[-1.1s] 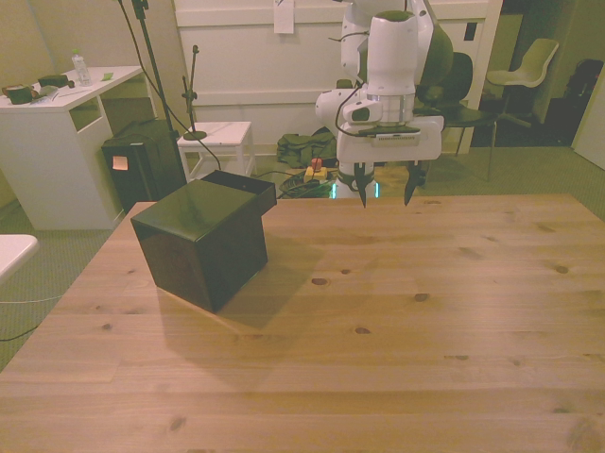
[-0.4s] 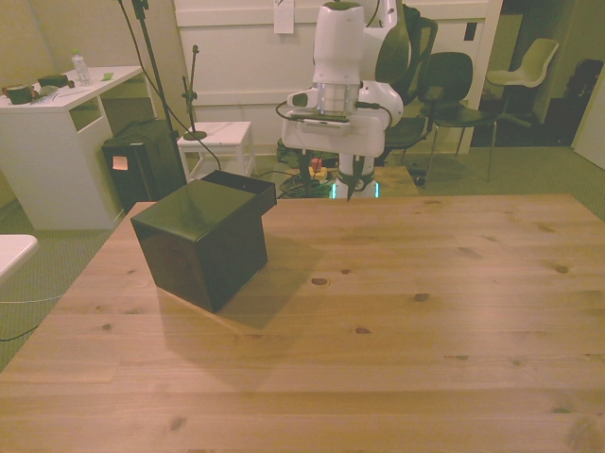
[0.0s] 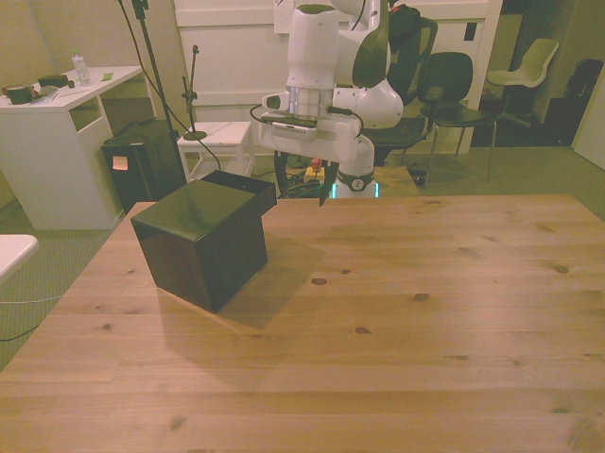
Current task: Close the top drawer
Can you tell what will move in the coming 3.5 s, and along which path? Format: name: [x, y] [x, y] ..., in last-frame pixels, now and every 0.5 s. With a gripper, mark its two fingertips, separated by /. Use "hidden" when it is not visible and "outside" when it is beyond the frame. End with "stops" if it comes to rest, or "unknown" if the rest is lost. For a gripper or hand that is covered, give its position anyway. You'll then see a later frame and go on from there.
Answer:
gripper: [287, 194]/[321, 202] [276, 191]/[308, 200] [282, 193]/[299, 198] [278, 191]/[281, 192] [264, 187]/[264, 187] [247, 183]/[247, 183] [221, 190]/[221, 190] [245, 189]/[245, 189]

